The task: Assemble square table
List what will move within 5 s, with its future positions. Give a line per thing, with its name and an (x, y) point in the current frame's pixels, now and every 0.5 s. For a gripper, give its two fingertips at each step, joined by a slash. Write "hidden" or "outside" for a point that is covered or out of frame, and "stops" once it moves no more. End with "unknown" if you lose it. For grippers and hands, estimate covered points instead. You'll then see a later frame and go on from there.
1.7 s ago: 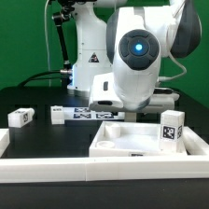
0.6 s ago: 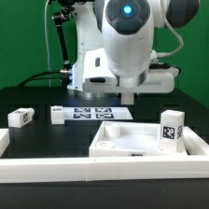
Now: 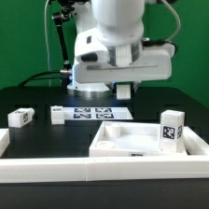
white table leg with marker tags: (123, 91) (120, 91) (117, 91) (115, 92) (114, 95) (114, 99) (109, 102) (108, 104) (108, 109) (107, 117) (106, 118)
gripper: (117, 91)/(130, 91) (114, 88)/(128, 87) (109, 86)/(123, 85) (102, 83)/(117, 83) (105, 84)/(121, 84) (106, 89)/(122, 89) (101, 90)/(118, 90) (99, 93)/(116, 93) (100, 98)/(117, 97) (99, 106)/(117, 106) (98, 107)/(115, 107)

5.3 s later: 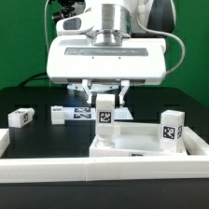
white table leg with marker tags: (105, 120) (106, 122) (105, 125) (105, 125) (106, 125) (106, 125) (106, 125) (106, 125) (106, 125) (104, 125) (107, 125)
gripper: (97, 107)/(114, 108) (98, 110)/(115, 111) (97, 115)/(114, 116) (92, 117)/(120, 118) (87, 117)/(125, 119) (87, 111)/(125, 111) (87, 116)/(125, 114) (87, 117)/(125, 114) (85, 117)/(121, 115) (94, 117)/(111, 115) (98, 115)/(113, 116)

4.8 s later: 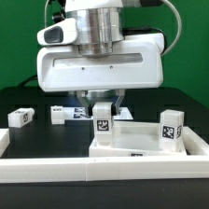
white table leg with marker tags: (104, 125) (112, 126) (121, 126) (121, 126) (121, 126) (121, 126) (121, 126) (122, 126) (121, 126) stops
white square tabletop: (139, 140) (145, 140) (151, 140) stops
white table leg with marker tags: (171, 131) (178, 129) (184, 128) stops
gripper: (95, 116)/(112, 116) (104, 115)/(117, 117) (118, 115)/(124, 118) (119, 115)/(124, 118) (113, 116)/(138, 120) (109, 117)/(146, 118) (104, 119)/(142, 116) (112, 118)/(131, 117) (112, 118)/(129, 117) (112, 117)/(126, 119) (115, 117)/(123, 120)

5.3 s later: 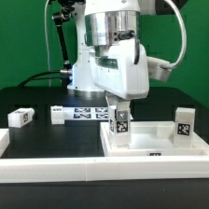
gripper: (116, 117)/(121, 121) (118, 117)/(119, 121) (115, 116)/(130, 122) (111, 117)/(138, 121) (109, 118)/(146, 120) (103, 120)/(141, 118) (112, 119)/(129, 118) (112, 119)/(129, 119) (113, 118)/(126, 120) (117, 118)/(123, 121) (117, 118)/(121, 122)

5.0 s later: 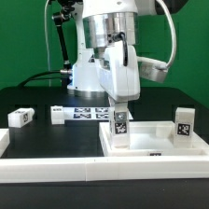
gripper: (117, 118)/(121, 122) (112, 117)/(129, 123) (106, 118)/(136, 122) (102, 119)/(140, 119) (108, 119)/(131, 119) (111, 119)/(128, 119) (113, 118)/(125, 121) (118, 118)/(123, 122) (120, 118)/(121, 122) (119, 117)/(129, 125) (112, 118)/(137, 124)

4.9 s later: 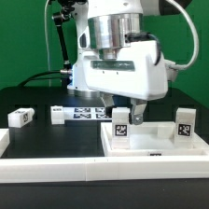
gripper: (113, 118)/(134, 124) (107, 120)/(141, 123) (103, 122)/(141, 121) (109, 121)/(133, 121) (112, 120)/(129, 121) (114, 120)/(126, 122) (118, 119)/(124, 123) (120, 119)/(124, 124) (116, 118)/(136, 125) (109, 120)/(142, 123) (104, 122)/(142, 121)

